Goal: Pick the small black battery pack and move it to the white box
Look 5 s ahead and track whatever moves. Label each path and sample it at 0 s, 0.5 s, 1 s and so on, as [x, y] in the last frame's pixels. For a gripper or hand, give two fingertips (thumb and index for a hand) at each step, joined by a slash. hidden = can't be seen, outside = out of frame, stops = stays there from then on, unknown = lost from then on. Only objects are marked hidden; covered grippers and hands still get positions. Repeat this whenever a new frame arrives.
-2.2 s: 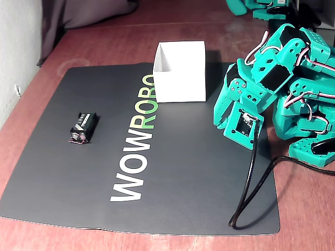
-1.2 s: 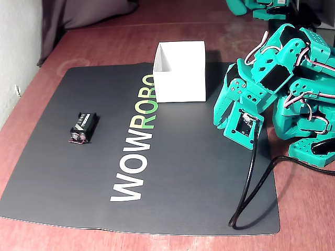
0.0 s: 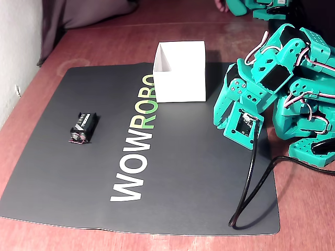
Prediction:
gripper: [210, 124]/[210, 124] [209, 125]/[209, 125] [200, 113]/[200, 112] [148, 89]/[148, 89] [120, 92]/[120, 92] [73, 88]/[73, 88] [76, 97]/[76, 97] [80, 107]/[80, 107] [82, 111]/[84, 108] [82, 123]/[89, 111] [86, 132]/[93, 118]

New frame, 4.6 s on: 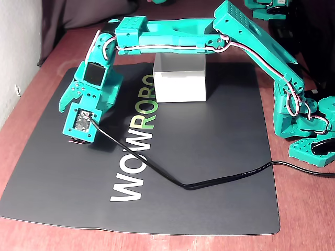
human hand: outside outside [150, 6]/[146, 2] [154, 9]/[149, 4] [158, 9]/[151, 4] [162, 9]/[154, 5] [166, 9]/[157, 5] [171, 11]/[160, 7] [169, 9]/[161, 5] [169, 9]/[161, 5] outside
gripper: [82, 125]/[90, 111] [86, 132]/[94, 118] [87, 136]/[97, 123] [89, 137]/[99, 124] [90, 138]/[98, 128] [96, 140]/[101, 132] [110, 142]/[115, 134] [115, 145]/[119, 136] stops

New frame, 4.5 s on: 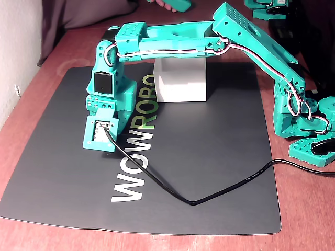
small black battery pack: hidden hidden hidden hidden [104, 134] [106, 134] [109, 134] hidden hidden hidden [95, 58]
gripper: [115, 145]/[119, 137] [115, 144]/[118, 136] [112, 139]/[116, 132] [100, 118]/[102, 112] [108, 128]/[111, 119] [108, 134]/[110, 126] [119, 142]/[119, 133] [120, 143]/[120, 135] [120, 140]/[120, 132] [111, 126]/[111, 119] [94, 75]/[95, 68]

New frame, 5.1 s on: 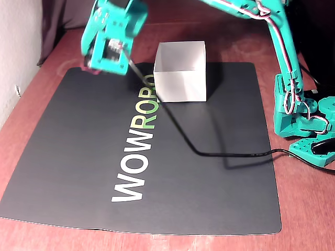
small black battery pack: [95, 58] [145, 34] [164, 39] [175, 51] hidden hidden hidden [182, 74] stops
gripper: [96, 58]/[97, 51] [150, 26]/[153, 20] [173, 51]/[177, 46] [177, 53]/[181, 48] [181, 66]/[183, 60] [180, 65]/[183, 59] [179, 65]/[182, 58] [133, 66]/[136, 59] [119, 101]/[123, 94] [160, 109]/[163, 103] [192, 115]/[193, 108]

